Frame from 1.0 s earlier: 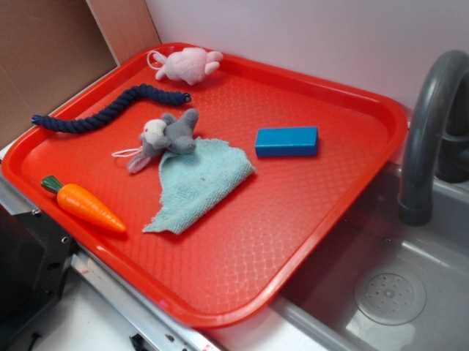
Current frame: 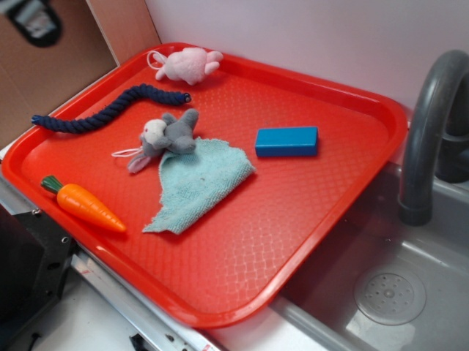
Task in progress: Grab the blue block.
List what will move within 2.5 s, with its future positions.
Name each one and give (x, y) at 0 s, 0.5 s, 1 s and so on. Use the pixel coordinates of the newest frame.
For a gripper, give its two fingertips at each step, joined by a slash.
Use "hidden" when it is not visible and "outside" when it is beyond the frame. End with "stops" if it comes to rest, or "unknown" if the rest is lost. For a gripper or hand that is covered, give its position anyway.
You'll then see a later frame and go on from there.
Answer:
blue rectangular block: (287, 142) (287, 142) (287, 142) (287, 142) (287, 140) (248, 125)
robot's right gripper: outside/(61, 25) (189, 39)/(204, 71) (261, 88)/(272, 122) (289, 125)/(294, 162) (298, 128)/(302, 155) (259, 121)/(271, 147)

